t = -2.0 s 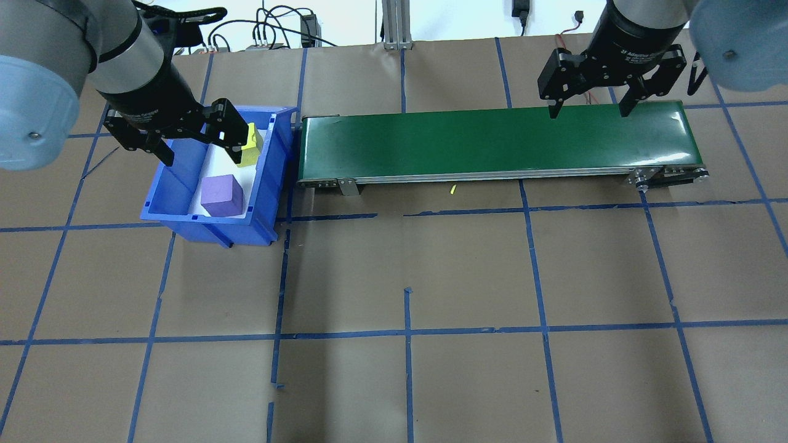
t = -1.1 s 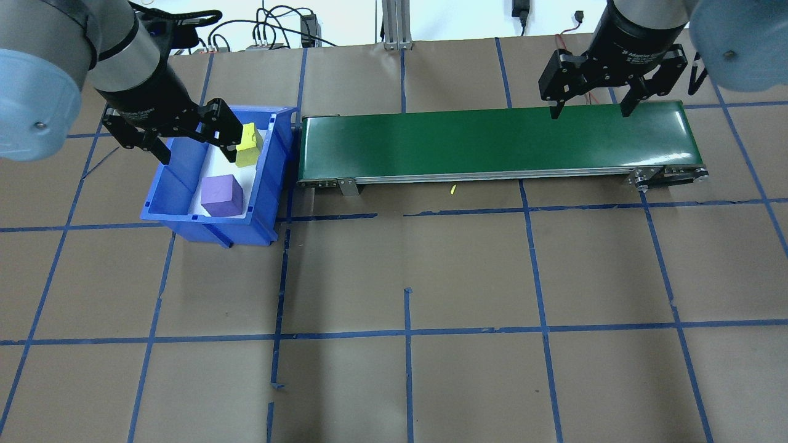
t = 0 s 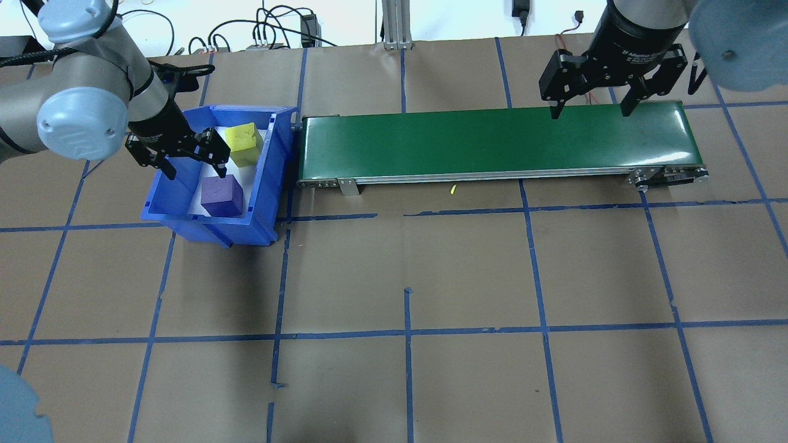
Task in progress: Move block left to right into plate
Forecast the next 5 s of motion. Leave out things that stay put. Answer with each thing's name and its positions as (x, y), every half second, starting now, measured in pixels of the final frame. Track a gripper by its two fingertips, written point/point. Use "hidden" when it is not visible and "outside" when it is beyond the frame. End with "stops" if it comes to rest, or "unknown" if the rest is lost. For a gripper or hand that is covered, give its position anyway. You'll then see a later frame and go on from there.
purple cube: (223, 196) (223, 196) (223, 196) (220, 191) (197, 147) (220, 122) (285, 121) (310, 130) (321, 142) (332, 143) (354, 141)
robot's left gripper: (175, 175)/(222, 174) (187, 190)/(232, 187) (209, 193)/(231, 191) (218, 187)/(219, 187) (195, 144)/(196, 143) (218, 114)/(219, 114) (285, 117)/(287, 117) (302, 126)/(321, 125) (297, 135)/(340, 136) (290, 115)/(335, 116) (231, 94)/(276, 91)

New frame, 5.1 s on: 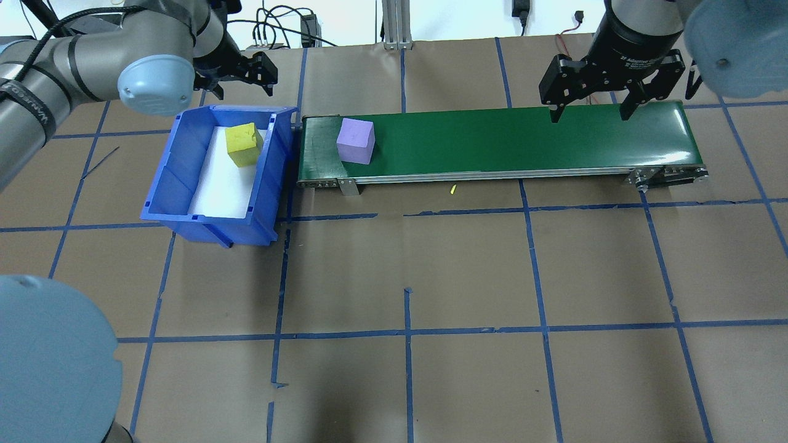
purple cube: (356, 140) (373, 139) (391, 139) (407, 139) (423, 138) (438, 137) (454, 136) (467, 135) (488, 135) (504, 134) (522, 133)
yellow cube: (244, 144) (244, 144) (244, 144) (244, 144) (242, 143) (229, 134) (223, 119) (258, 117) (308, 130) (322, 135) (340, 135)
robot's left gripper: (224, 95)/(270, 92) (210, 117)/(254, 112) (219, 132)/(260, 124) (225, 141)/(263, 134) (238, 144)/(250, 142) (222, 131)/(232, 129) (215, 113)/(226, 111) (266, 114)/(278, 113) (298, 127)/(323, 126) (294, 124)/(338, 123) (270, 105)/(319, 103)
robot's right gripper: (555, 117)/(620, 116) (548, 144)/(610, 144) (542, 149)/(601, 147) (539, 136)/(596, 133) (529, 145)/(581, 143) (530, 130)/(576, 135) (580, 113)/(619, 123) (578, 110)/(612, 123) (573, 111)/(607, 125) (573, 109)/(606, 124) (569, 101)/(601, 121)

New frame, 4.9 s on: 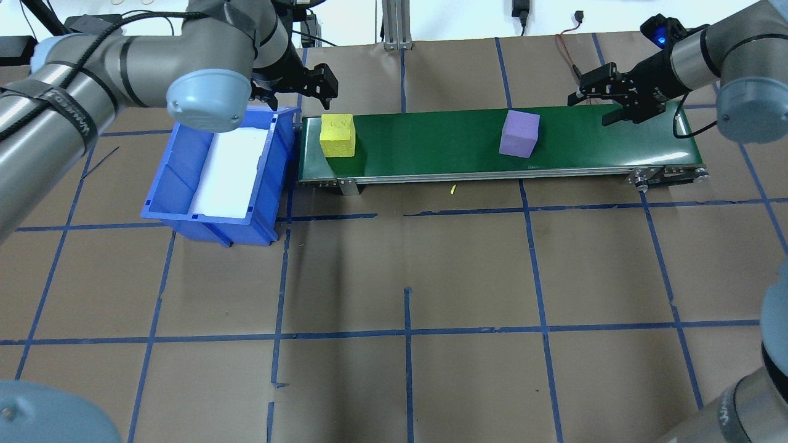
purple cube: (520, 133) (536, 133) (552, 132) (568, 132) (576, 134) (583, 136) (612, 133) (675, 133) (761, 154) hidden hidden
yellow cube: (337, 135) (354, 135) (368, 134) (386, 134) (402, 133) (418, 132) (435, 131) (451, 130) (467, 130) (482, 129) (497, 129)
robot's left gripper: (278, 107)/(326, 106) (208, 107)/(264, 103) (160, 125)/(223, 121) (143, 134)/(209, 131) (131, 136)/(199, 134) stops
robot's right gripper: (570, 103)/(602, 122) (566, 100)/(598, 121) (561, 102)/(591, 123) (558, 111)/(587, 131) (557, 116)/(587, 136) (564, 131)/(587, 143) (580, 135)/(598, 140) (651, 133)/(671, 134) outside outside outside

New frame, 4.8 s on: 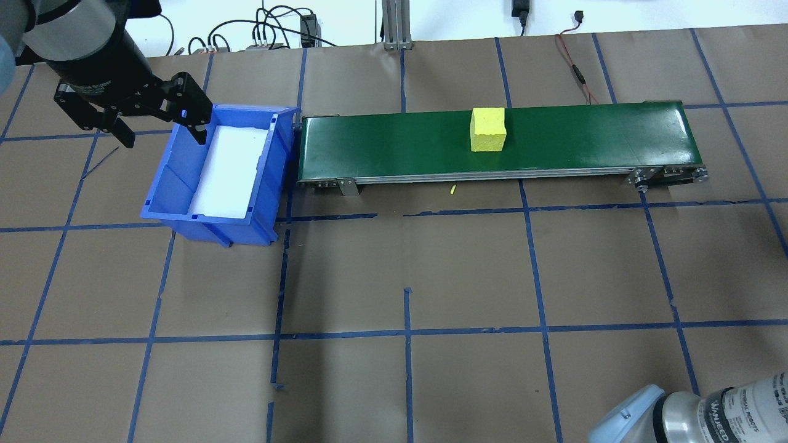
yellow cube: (488, 129) (508, 128) (526, 128) (543, 127) (560, 126) (577, 126) (594, 126) (601, 128) (609, 128) (689, 128) hidden
robot's right gripper: outside outside outside (740, 145)/outside (641, 104)/(687, 103) (586, 97)/(626, 108) (578, 109)/(616, 118) (575, 126)/(609, 132) (593, 131)/(609, 132) (674, 133)/(691, 131) outside

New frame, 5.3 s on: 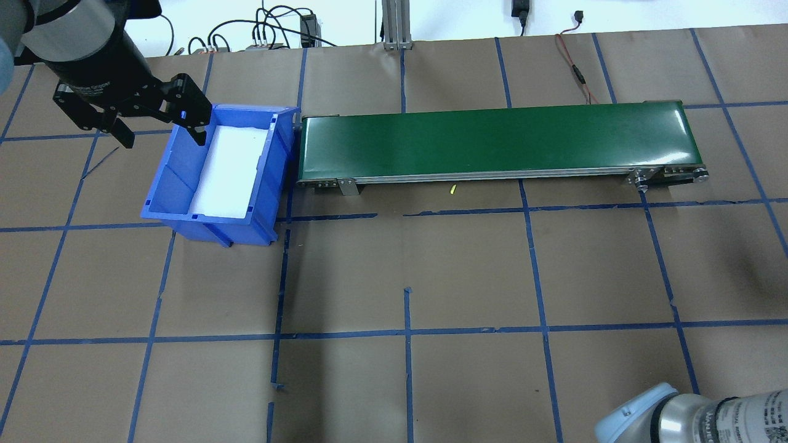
robot's right gripper: outside outside outside outside outside outside outside outside outside (644, 100)/(721, 99) (572, 98)/(644, 105)

